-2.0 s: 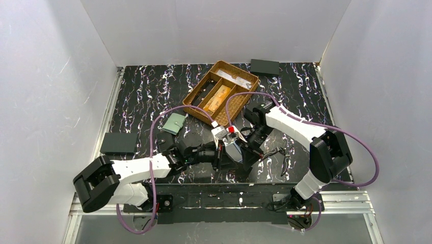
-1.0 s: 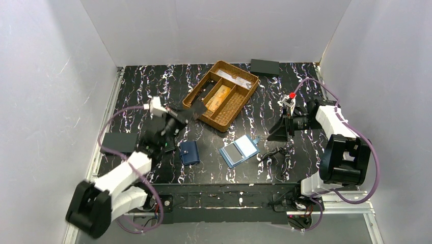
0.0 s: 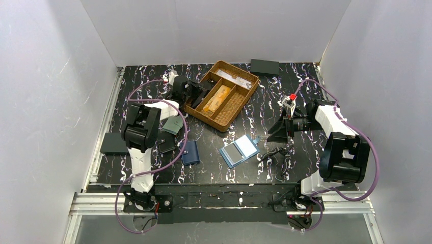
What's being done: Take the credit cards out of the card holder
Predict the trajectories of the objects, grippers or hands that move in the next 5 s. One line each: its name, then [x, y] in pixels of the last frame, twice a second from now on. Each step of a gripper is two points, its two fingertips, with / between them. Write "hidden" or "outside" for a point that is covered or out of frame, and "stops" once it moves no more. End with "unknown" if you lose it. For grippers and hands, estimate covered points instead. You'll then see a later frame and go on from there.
robot's left gripper: [201, 85]/[202, 85] [198, 95]/[203, 88] [183, 91]/[195, 79] [182, 123]/[194, 121] [181, 142]/[192, 137] [179, 150]/[191, 142] [186, 153]/[196, 147] [192, 158]/[201, 154] [195, 166]/[206, 163] [192, 149]/[206, 151] [186, 153]/[202, 154]
robot's right gripper: [267, 139]/[268, 132] [267, 140]/[268, 132] [268, 141]/[268, 134] [275, 139]/[278, 130] [281, 130]/[292, 121] [282, 126]/[295, 119] [280, 129]/[291, 119] [275, 140]/[283, 129] stops

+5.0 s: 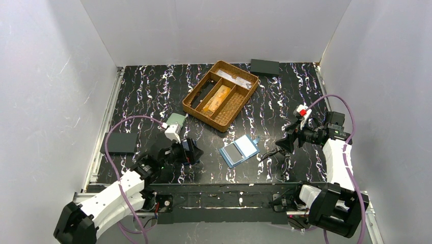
robot's left gripper: [187, 150]/[203, 152] [185, 151]/[202, 152] [184, 150]/[201, 151] [184, 151]/[200, 151] [205, 158]/[219, 157] [223, 154]/[229, 151] [227, 154]/[231, 151] stops
robot's right gripper: [276, 142]/[285, 129] [276, 141]/[285, 128] [276, 141]/[285, 128] [275, 142]/[284, 129] [248, 154]/[250, 141] [243, 145]/[244, 145] [243, 147]/[243, 147] [243, 150]/[244, 150] stops

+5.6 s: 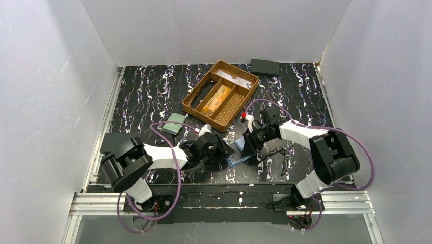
robot's left gripper: [229, 155]/[234, 151] [221, 155]/[230, 150] [219, 154]/[229, 149] [219, 155]/[230, 150] [221, 155]/[230, 150] [222, 156]/[232, 151] [224, 156]/[234, 150] [227, 154]/[235, 149] [229, 152]/[235, 147] [231, 149]/[236, 144] [233, 145]/[234, 145]
robot's right gripper: [241, 155]/[244, 152] [241, 163]/[238, 145] [239, 163]/[235, 145] [238, 162]/[234, 144] [238, 162]/[234, 145] [238, 160]/[235, 148] [237, 158]/[236, 149] [238, 157]/[236, 149] [238, 157]/[237, 150] [238, 156]/[237, 150] [239, 158]/[238, 146]

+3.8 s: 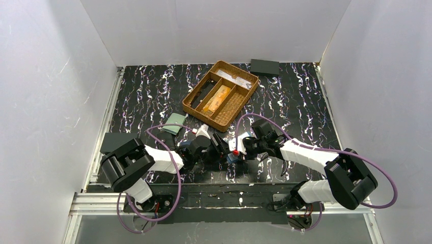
robot's left gripper: [228, 154]/[235, 148] [229, 152]/[235, 147] [231, 149]/[236, 144] [234, 145]/[234, 145] [233, 147]/[233, 147] [232, 146]/[233, 146] [233, 147]/[234, 147] [235, 145]/[235, 145] [235, 143]/[236, 143] [234, 145]/[235, 145] [231, 154]/[231, 154]
robot's right gripper: [238, 157]/[236, 149] [238, 157]/[237, 150] [238, 156]/[237, 151] [242, 153]/[241, 140] [241, 144]/[242, 141] [240, 146]/[241, 143] [240, 146]/[241, 143] [240, 142]/[240, 140] [241, 138]/[241, 138] [242, 140]/[242, 140] [243, 148]/[243, 148]

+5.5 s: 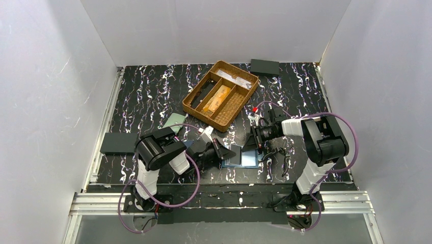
robot's left gripper: [235, 153]/[236, 153] [232, 150]/[232, 150] [234, 147]/[234, 146] [234, 144]/[235, 143] [235, 144]/[235, 144] [235, 150]/[236, 149] [233, 152]/[235, 150] [233, 153]/[233, 152] [235, 151]/[235, 151] stops

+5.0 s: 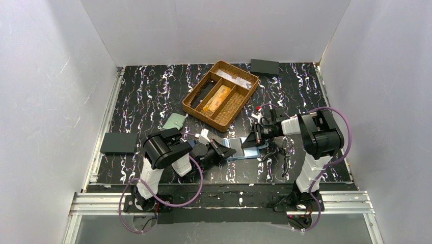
robot's left gripper: [236, 151]/[236, 151] [235, 151]/[237, 149] [234, 150]/[235, 150] [234, 151]/[235, 150] [234, 151]/[234, 150] [230, 152]/[231, 151] [224, 155]/[226, 152] [223, 153]/[228, 151] [229, 153]/[233, 153] [233, 156]/[233, 156] [229, 155]/[230, 155]

